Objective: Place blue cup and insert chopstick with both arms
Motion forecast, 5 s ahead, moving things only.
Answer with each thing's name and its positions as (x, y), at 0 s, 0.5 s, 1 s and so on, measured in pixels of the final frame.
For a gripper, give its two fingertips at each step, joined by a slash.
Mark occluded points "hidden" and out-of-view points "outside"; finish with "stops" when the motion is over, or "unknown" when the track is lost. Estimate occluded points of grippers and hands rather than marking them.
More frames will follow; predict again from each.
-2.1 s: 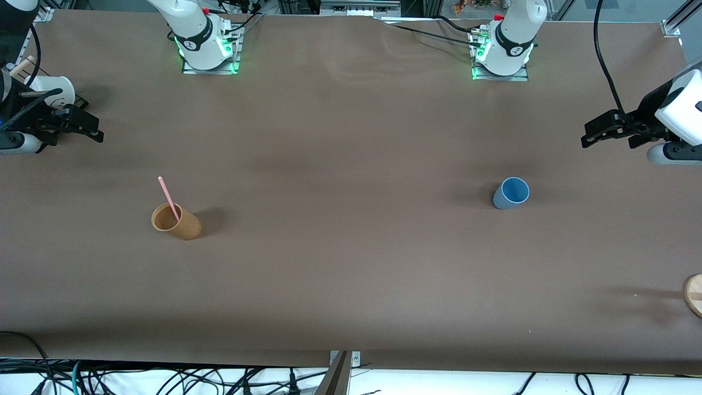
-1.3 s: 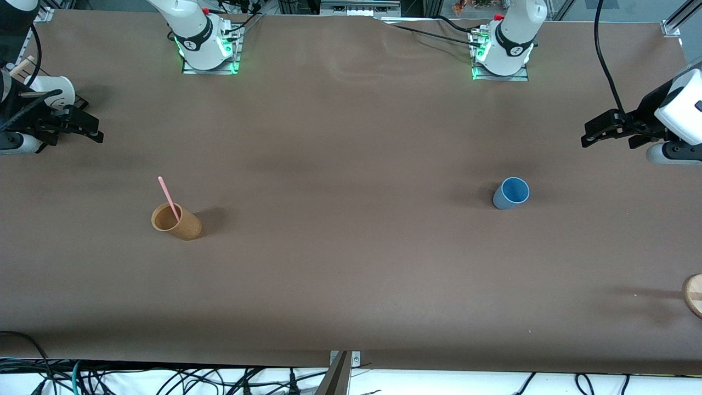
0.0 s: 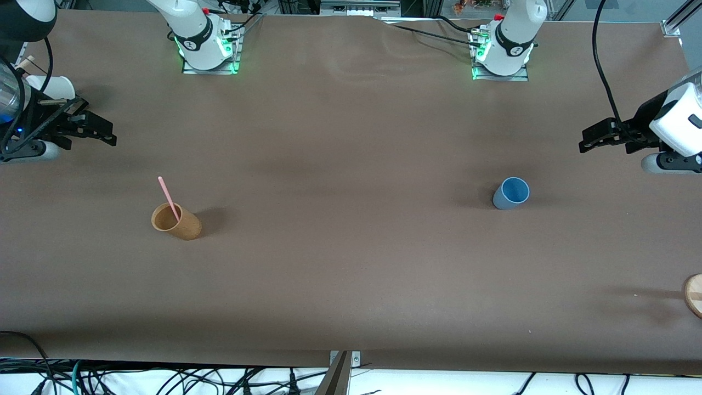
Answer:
blue cup: (511, 193) (511, 193) (511, 193) (511, 193) (511, 193) (513, 194) (515, 195) (516, 198) (456, 198) (400, 198) hidden
pink chopstick: (172, 205) (172, 205) (172, 205) (172, 205) (172, 205) (171, 205) (170, 204) (169, 204) (155, 192) (147, 172) (151, 162)
robot's left gripper: (582, 148)/(624, 149) (572, 165)/(612, 165) (546, 192)/(583, 193) (523, 200)/(556, 203) (519, 194)/(549, 197) (516, 193)/(542, 196) (527, 196)/(531, 196) (529, 199)/(531, 199) (472, 199)/(474, 199) (386, 198)/(388, 198) (355, 202)/(357, 202)
robot's right gripper: (72, 145)/(113, 142) (76, 149)/(116, 145) (85, 155)/(124, 153) (130, 186)/(165, 187) (156, 193)/(183, 195) (170, 192)/(174, 192) (168, 192)/(171, 192) (166, 190)/(169, 190) (150, 177)/(154, 177) (140, 150)/(143, 150) (146, 145)/(150, 145)

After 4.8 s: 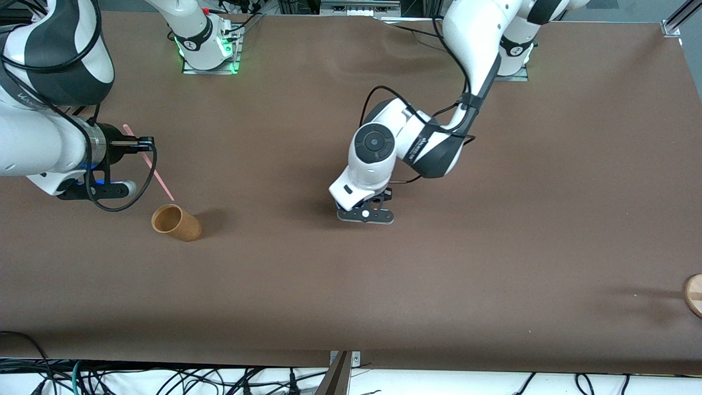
pink chopstick: (149, 162) (153, 162) (155, 162) (181, 159) (236, 164) (291, 169) (333, 174) (338, 185) stops
robot's left gripper: (362, 201)/(364, 201) (353, 204)/(355, 204) (346, 206)/(359, 206) (349, 210)/(383, 210) (425, 221)/(465, 220) (542, 199)/(584, 200) (613, 165)/(653, 160) (622, 154)/(663, 153) (597, 142)/(642, 146) stops
robot's right gripper: (144, 145)/(148, 145) (147, 145)/(151, 145) (149, 144)/(153, 144) (172, 140)/(175, 139) (226, 141)/(229, 141) (298, 152)/(302, 152) (331, 155)/(334, 156) (331, 167)/(336, 167) (299, 182)/(327, 183) (186, 203)/(225, 198) (101, 178)/(142, 173)

